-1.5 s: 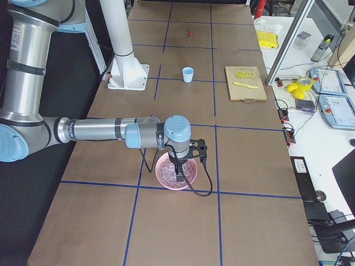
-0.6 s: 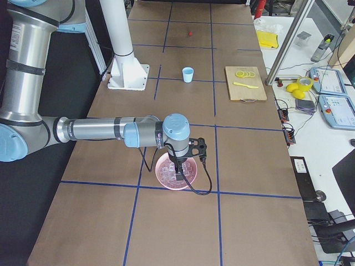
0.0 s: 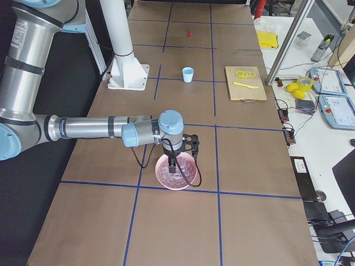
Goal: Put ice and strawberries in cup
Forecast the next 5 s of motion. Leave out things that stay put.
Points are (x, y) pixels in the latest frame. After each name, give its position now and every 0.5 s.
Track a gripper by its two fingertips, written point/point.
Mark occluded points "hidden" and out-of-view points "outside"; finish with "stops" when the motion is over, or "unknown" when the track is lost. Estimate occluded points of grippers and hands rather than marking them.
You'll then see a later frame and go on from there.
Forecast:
clear ice cube: (169, 172) (169, 172) (169, 172) (169, 172) (169, 172) (169, 172) (169, 172) (169, 171) (172, 155) (178, 126) (182, 94)
robot's right gripper: (174, 152)/(173, 170) (168, 153)/(167, 169) (169, 157)/(164, 174) (170, 158)/(165, 172) (170, 160)/(166, 173) (172, 162)/(168, 172) (173, 163)/(170, 172) (172, 166)/(170, 172) (174, 157)/(173, 161) (184, 124)/(182, 127) (183, 86)/(181, 89)

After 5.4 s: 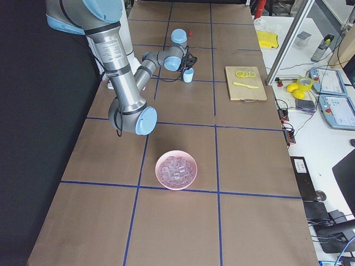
robot's right gripper: (182, 69)/(180, 72) (185, 65)/(184, 67) (187, 66)/(185, 69) (189, 65)/(184, 70) (189, 65)/(184, 70) (189, 65)/(184, 70) (189, 65)/(184, 70) (193, 70)/(187, 76) (191, 100)/(186, 109) (177, 136)/(178, 148) (172, 158)/(176, 170)

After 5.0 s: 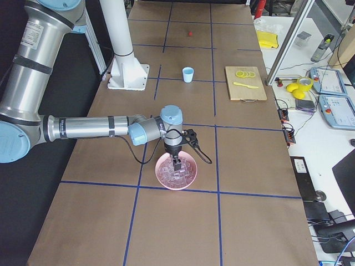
clear ice cube: (177, 177) (177, 177) (177, 177) (178, 177) (178, 177) (178, 176) (178, 173) (180, 162) (180, 126) (183, 95) (186, 66)
robot's right gripper: (172, 157)/(176, 170) (172, 169)/(176, 180) (173, 172)/(177, 183) (174, 172)/(178, 181) (175, 173)/(178, 180) (176, 175)/(177, 178) (175, 171)/(177, 175) (179, 161)/(180, 165) (182, 128)/(182, 131) (182, 84)/(181, 87) (186, 65)/(184, 67)

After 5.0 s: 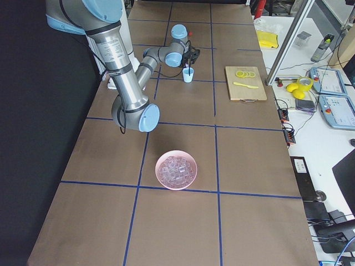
robot's right gripper: (186, 65)/(184, 67) (186, 66)/(184, 69) (186, 67)/(185, 70) (187, 68)/(185, 71) (188, 66)/(184, 73) (188, 67)/(184, 73) (183, 88)/(180, 96) (177, 120)/(177, 132) (170, 148)/(174, 161) (175, 157)/(180, 170) (175, 162)/(181, 174)

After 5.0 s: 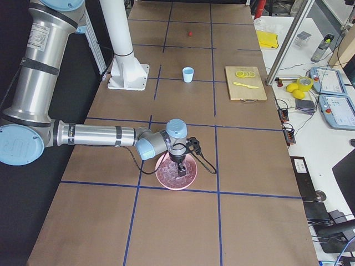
clear ice cube: (182, 170) (183, 171) (184, 171) (185, 165) (185, 154) (185, 144) (183, 126) (181, 99) (178, 73) (181, 66) (186, 67)
robot's right gripper: (175, 162)/(181, 174) (177, 164)/(181, 174) (179, 165)/(182, 172) (180, 165)/(182, 171) (181, 166)/(183, 170) (185, 150)/(187, 154) (182, 115)/(182, 118) (179, 80)/(178, 84) (175, 62)/(174, 65) (182, 63)/(180, 66) (189, 66)/(187, 68)

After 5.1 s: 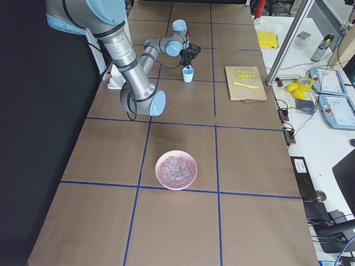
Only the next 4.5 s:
robot's left gripper: outside/(179, 1) outside/(179, 1) outside/(179, 1) outside/(179, 1) outside/(180, 1) (181, 2)/(180, 3) (183, 9)/(181, 12) (184, 18)/(183, 23) (186, 26)/(185, 31) (187, 30)/(186, 36)
robot's right gripper: (189, 66)/(188, 69) (189, 67)/(188, 69) (189, 68)/(187, 70) (190, 67)/(187, 70) (190, 67)/(186, 71) (190, 78)/(185, 84) (191, 102)/(187, 115) (187, 128)/(187, 144) (184, 135)/(185, 152) (184, 135)/(186, 152)

